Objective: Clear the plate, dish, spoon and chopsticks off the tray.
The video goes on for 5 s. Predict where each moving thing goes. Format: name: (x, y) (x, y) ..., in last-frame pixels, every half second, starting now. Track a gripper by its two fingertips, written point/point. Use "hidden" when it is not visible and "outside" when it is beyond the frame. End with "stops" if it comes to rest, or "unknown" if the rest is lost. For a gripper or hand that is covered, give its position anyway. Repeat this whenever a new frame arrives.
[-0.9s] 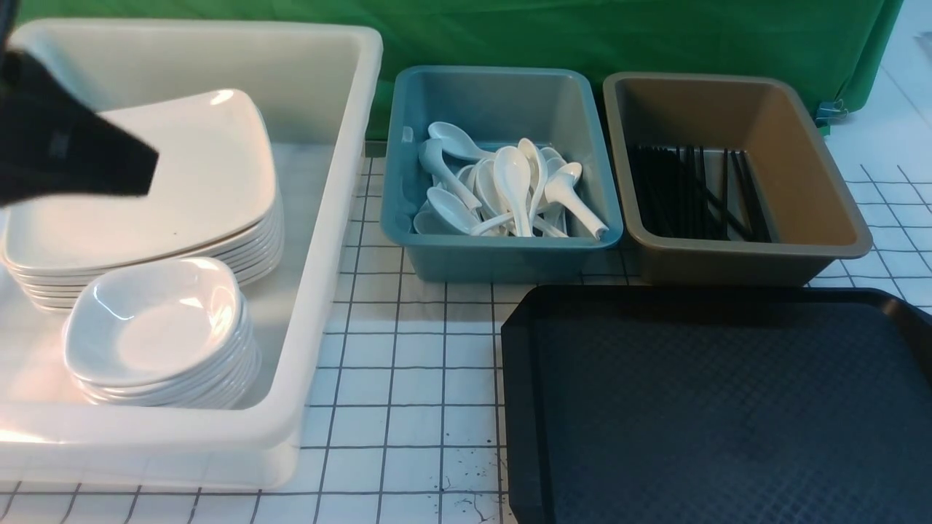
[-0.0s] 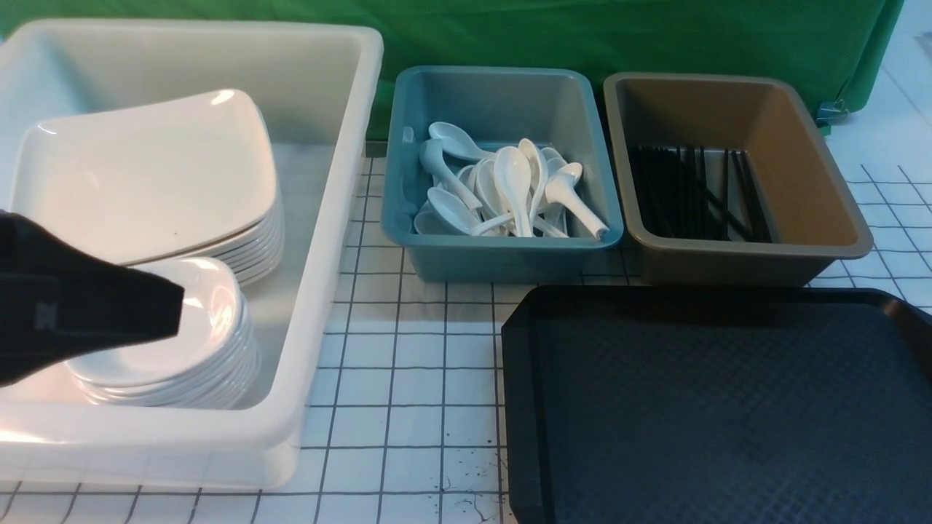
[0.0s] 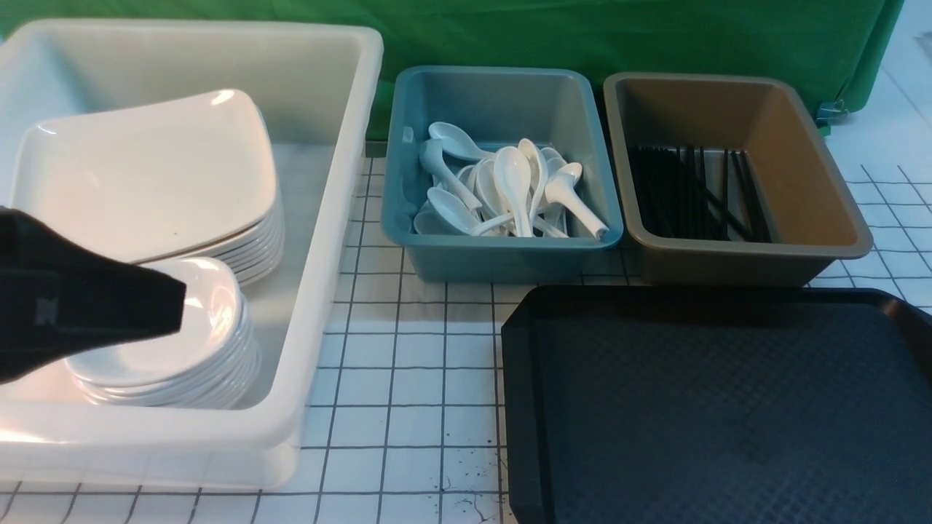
robot's left gripper: (164, 298)/(165, 298) (195, 243)/(197, 243) (238, 255)/(239, 255) (164, 314)/(166, 315) outside outside outside outside outside outside/(0, 455) outside/(0, 455)

